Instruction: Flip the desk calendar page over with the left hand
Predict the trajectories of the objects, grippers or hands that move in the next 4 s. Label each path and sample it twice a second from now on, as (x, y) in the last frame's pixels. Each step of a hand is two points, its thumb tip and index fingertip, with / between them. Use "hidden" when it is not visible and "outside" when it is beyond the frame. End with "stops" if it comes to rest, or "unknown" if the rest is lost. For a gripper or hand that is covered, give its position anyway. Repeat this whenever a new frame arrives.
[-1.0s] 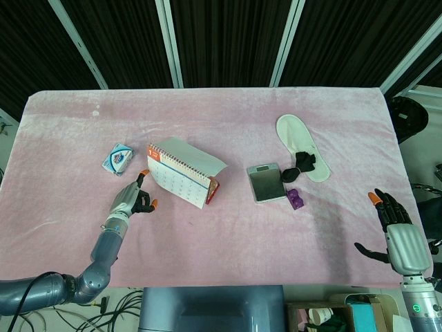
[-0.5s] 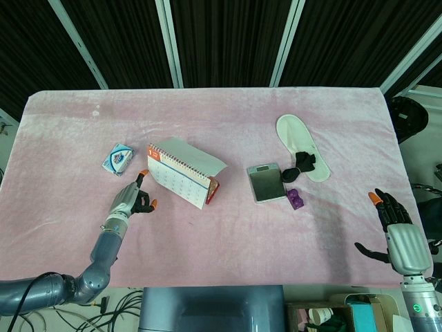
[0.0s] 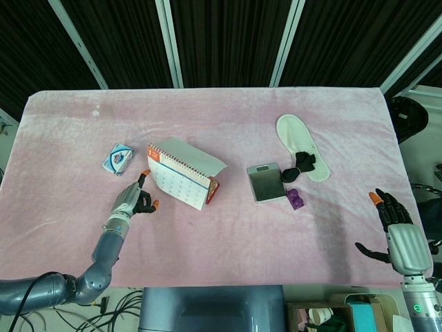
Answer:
white calendar page with orange corner: (178, 178) (178, 181) (178, 185) (177, 177) (166, 165) (177, 148) (190, 145) (192, 152) (192, 155)
left robot hand: (157, 201)/(149, 171) (160, 203)/(151, 173) (166, 213)/(158, 177) (177, 215)/(172, 181) (186, 206)/(190, 173) (191, 195)/(205, 161) (180, 192)/(197, 150) (177, 188)/(195, 143) (174, 183)/(189, 135)

